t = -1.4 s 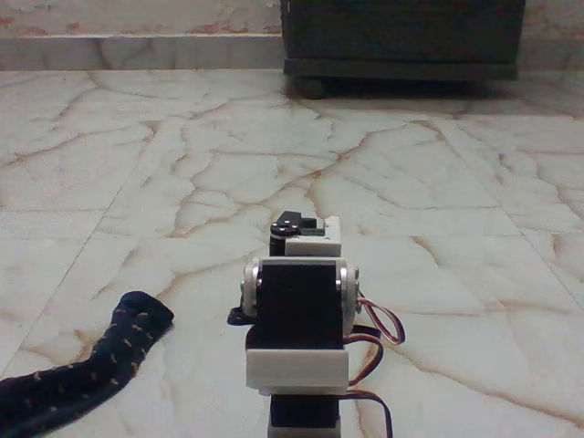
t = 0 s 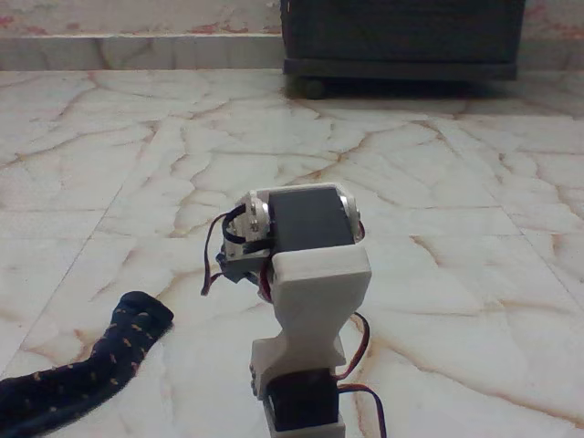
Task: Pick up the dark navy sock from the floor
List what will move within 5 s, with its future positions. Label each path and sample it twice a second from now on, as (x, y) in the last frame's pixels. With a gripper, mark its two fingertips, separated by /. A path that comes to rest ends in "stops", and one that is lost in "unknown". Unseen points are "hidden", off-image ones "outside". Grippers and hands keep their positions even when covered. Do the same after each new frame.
dark navy patterned sock: (84, 376) (84, 376) (84, 376) (84, 376) (88, 379) (107, 380) (187, 358) (244, 347) (285, 318) (323, 274) (338, 257)
gripper: (259, 297)/(259, 297) (219, 322)/(214, 325) (181, 356)/(169, 366) (136, 366)/(122, 376) (128, 401)/(114, 412) (135, 398)/(135, 398) (210, 336)/(210, 336) (274, 301)/(273, 301) (311, 284)/(310, 284) (321, 238)/(320, 238) (320, 213)/(320, 214)

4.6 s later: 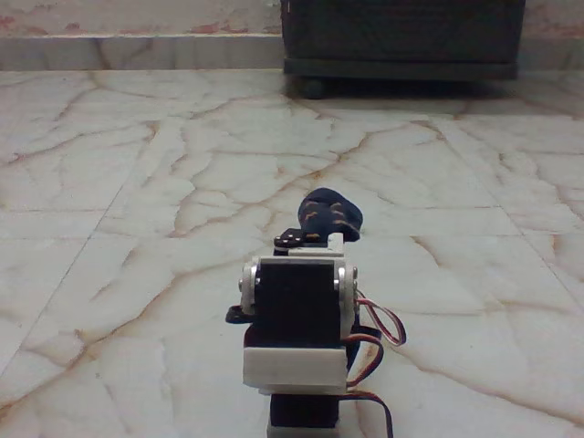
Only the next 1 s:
dark navy patterned sock: (330, 266) (340, 255) (340, 255)
gripper: (318, 229)/(318, 230) (327, 213)/(327, 214) (327, 214)/(327, 214)

